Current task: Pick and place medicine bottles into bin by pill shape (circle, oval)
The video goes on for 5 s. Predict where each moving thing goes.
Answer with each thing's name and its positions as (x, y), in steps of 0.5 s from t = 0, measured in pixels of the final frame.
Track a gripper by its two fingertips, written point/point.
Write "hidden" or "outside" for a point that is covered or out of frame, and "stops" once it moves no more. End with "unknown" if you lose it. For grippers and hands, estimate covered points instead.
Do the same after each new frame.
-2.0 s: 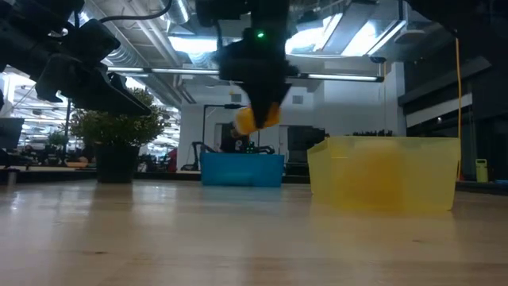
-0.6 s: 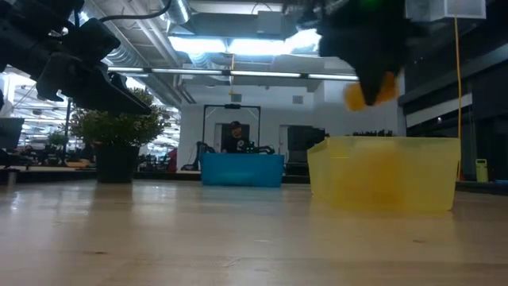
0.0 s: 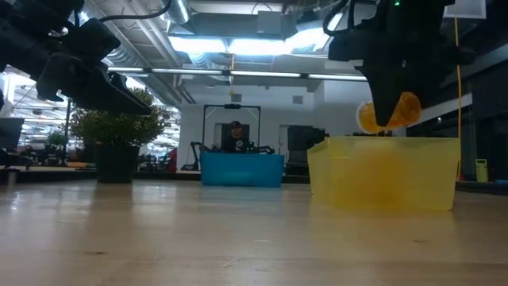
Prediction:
robot's right gripper: (384, 127)/(404, 127) (384, 128)/(404, 127) (379, 128)/(406, 127) (367, 126)/(399, 127) (368, 127)/(400, 129) (290, 52)/(301, 66) (345, 27)/(344, 53) (404, 13)/(382, 45) (418, 43)/(399, 70) (416, 64)/(396, 86) (420, 73)/(397, 91)

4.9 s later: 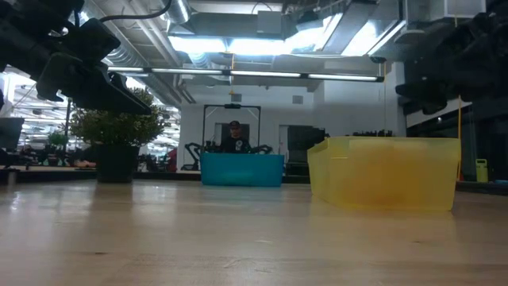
robot's left gripper: (149, 111)/(143, 111) (149, 111)/(143, 111) (150, 109)/(143, 111) (145, 99)/(140, 97) (129, 92)/(124, 87) (118, 95)/(111, 89) (116, 108)/(111, 103) (116, 108)/(112, 103) stops
robot's right gripper: (419, 72)/(396, 90) (414, 91)/(393, 107) (414, 104)/(394, 119) stops

